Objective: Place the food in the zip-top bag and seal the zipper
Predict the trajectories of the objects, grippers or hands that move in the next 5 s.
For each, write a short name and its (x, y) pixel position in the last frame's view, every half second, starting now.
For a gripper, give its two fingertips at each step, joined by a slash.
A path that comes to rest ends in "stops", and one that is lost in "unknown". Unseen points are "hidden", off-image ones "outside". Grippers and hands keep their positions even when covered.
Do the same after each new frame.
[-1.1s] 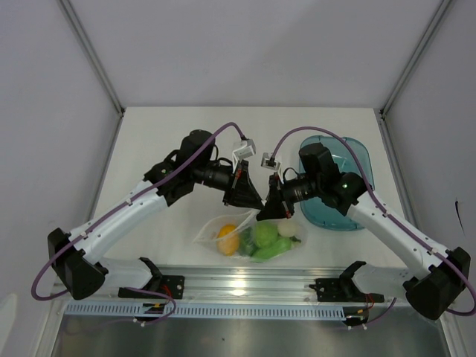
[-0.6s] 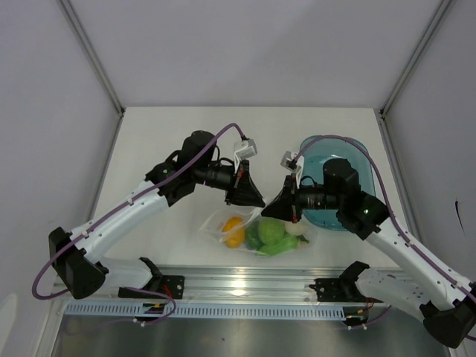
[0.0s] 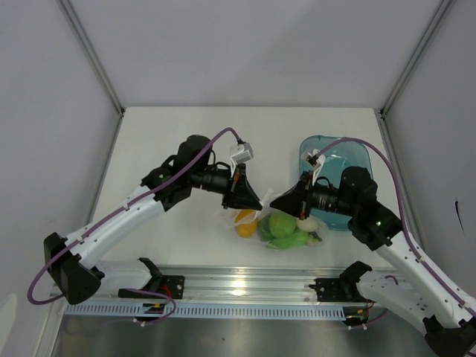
clear zip-top bag of vegetables: (274, 224) (280, 222) (287, 211) (290, 202) (271, 205) (233, 227) (252, 230) (241, 242) (243, 241) (243, 238) (247, 235)
robot's left gripper: (262, 207)/(262, 207) (262, 208)/(262, 208) (258, 203)/(258, 204) (248, 201)/(248, 201) (239, 207)/(239, 207) (236, 207)/(236, 208) (237, 218)/(237, 218) (236, 221)/(236, 221) (235, 223)/(235, 223) (233, 223)/(233, 223) (231, 220)/(231, 220)
robot's right gripper: (270, 202)/(270, 202) (273, 197)/(273, 197) (288, 183)/(288, 183) (304, 169)/(304, 169) (295, 164)/(295, 164) (273, 199)/(283, 186) (248, 203)/(255, 182) (245, 228)/(246, 211) (241, 228)/(242, 213) (239, 222)/(240, 219) (241, 220)/(241, 220)

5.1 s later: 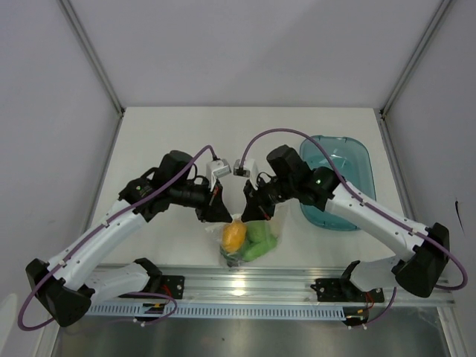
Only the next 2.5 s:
clear zip-top bag of vegetables: (248, 235) (253, 233) (253, 229) (247, 210) (242, 188) (242, 187)
robot's left gripper: (231, 219)/(231, 219) (221, 213)/(221, 213) (210, 209)/(211, 210) (178, 178)/(205, 180) (189, 186)/(212, 191) (204, 198)/(223, 205)
robot's right gripper: (243, 219)/(243, 219) (249, 214)/(249, 214) (245, 209)/(245, 209) (239, 179)/(239, 179) (231, 160)/(247, 154) (254, 158)/(277, 151)

